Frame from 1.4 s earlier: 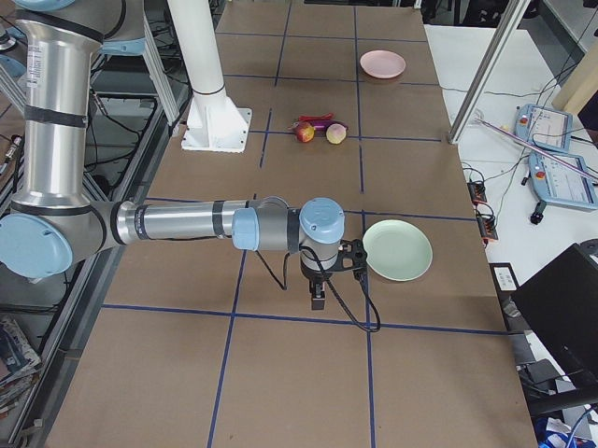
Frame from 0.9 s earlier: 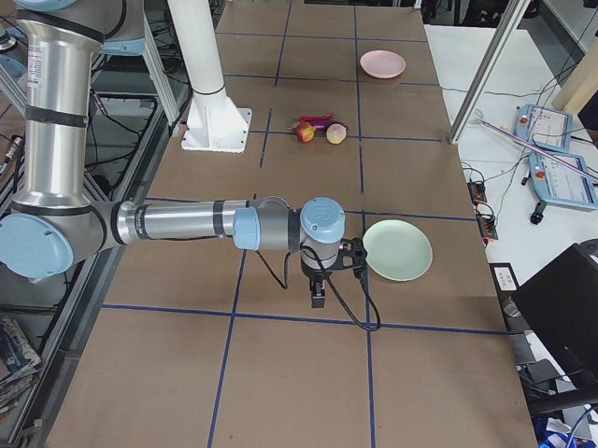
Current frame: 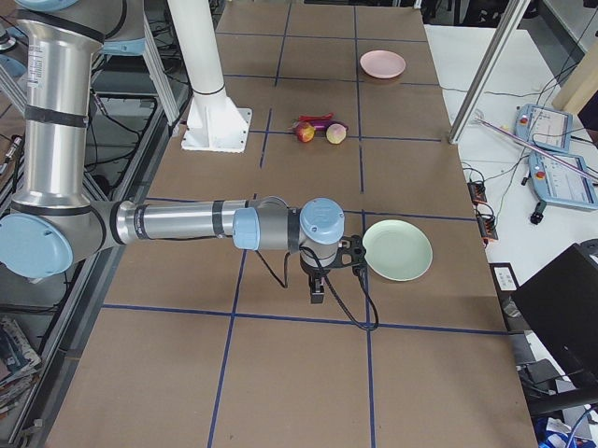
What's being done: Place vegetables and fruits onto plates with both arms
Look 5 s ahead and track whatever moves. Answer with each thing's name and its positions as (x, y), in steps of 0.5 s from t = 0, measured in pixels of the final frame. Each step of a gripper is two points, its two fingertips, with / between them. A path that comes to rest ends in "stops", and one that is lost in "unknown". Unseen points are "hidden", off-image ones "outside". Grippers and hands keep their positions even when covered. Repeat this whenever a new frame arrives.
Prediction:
pale yellow-pink peach: (336, 133) hidden hidden (336, 133) (336, 133) (336, 133) (335, 134) (353, 160) (379, 196) (395, 229) (399, 258)
robot's left gripper: outside outside outside outside outside outside outside outside outside (328, 13)/(325, 18) (327, 48)/(328, 53)
robot's right gripper: (313, 263)/(315, 295) (312, 256)/(315, 287) (317, 213)/(321, 241) (322, 148)/(326, 170) (333, 117)/(332, 134) (343, 120)/(338, 135) (340, 128)/(336, 142) (346, 127)/(343, 140) (378, 173)/(384, 186) (399, 233)/(409, 247) (400, 253)/(411, 269)

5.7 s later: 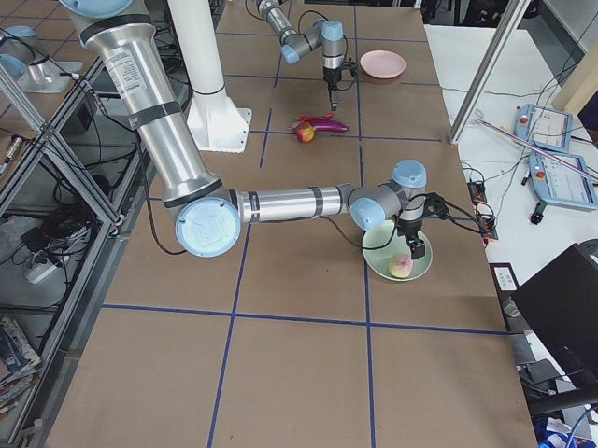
red-yellow pomegranate: (305, 132) (305, 132) (305, 132) hidden hidden hidden hidden (304, 133) (309, 132) (314, 131) (332, 138)
purple eggplant: (325, 126) (327, 126) (328, 126) (346, 108) (369, 83) (378, 71) (381, 66) (384, 60) stops
robot's left gripper: (331, 101)/(333, 110) (330, 119)/(332, 130) (329, 126)/(331, 134) (352, 113)/(355, 117) (377, 84)/(380, 88) (393, 59)/(395, 63) (393, 51)/(396, 61) (393, 50)/(398, 61) (382, 61)/(388, 70) (359, 80)/(366, 87) (323, 97)/(331, 105)
robot's right gripper: (401, 236)/(414, 258) (399, 234)/(412, 256) (399, 233)/(412, 254) (392, 210)/(401, 232) (366, 158)/(368, 181) (327, 121)/(322, 142) (303, 115)/(297, 131) (300, 119)/(294, 134) (306, 124)/(299, 138) (309, 129)/(303, 141) (334, 129)/(331, 142)

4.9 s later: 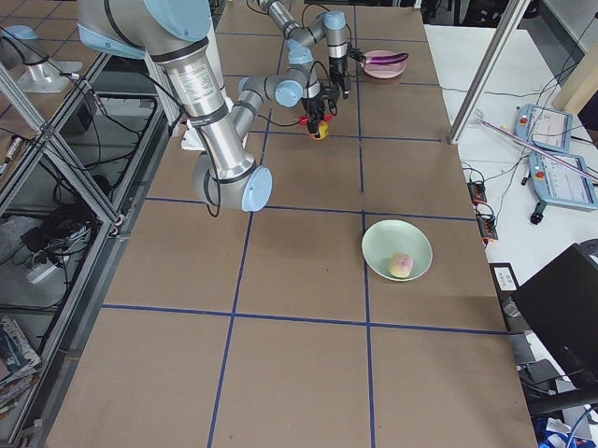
red-yellow pomegranate: (319, 130) (364, 160) (379, 187) (387, 214) (396, 241) (395, 236) (393, 232) hidden hidden hidden (394, 230)
red chili pepper: (316, 119) (316, 119) (331, 105) (348, 89) (365, 73) (380, 67) (391, 64) stops
robot's left gripper: (335, 92)/(344, 99) (305, 107)/(312, 117) (308, 116)/(313, 125) (323, 111)/(325, 113) (361, 73)/(363, 75) (382, 56)/(383, 58) (386, 48)/(390, 55) (367, 32)/(372, 41) (342, 13)/(341, 22) outside outside
robot's right gripper: (324, 125)/(319, 138) (366, 153)/(368, 165) (396, 189)/(402, 202) (406, 221)/(412, 234) (399, 227)/(407, 244) (385, 206)/(392, 227) (377, 197)/(384, 219) (378, 204)/(381, 230) (367, 252)/(374, 283) (351, 269)/(359, 302) (342, 257)/(351, 289)

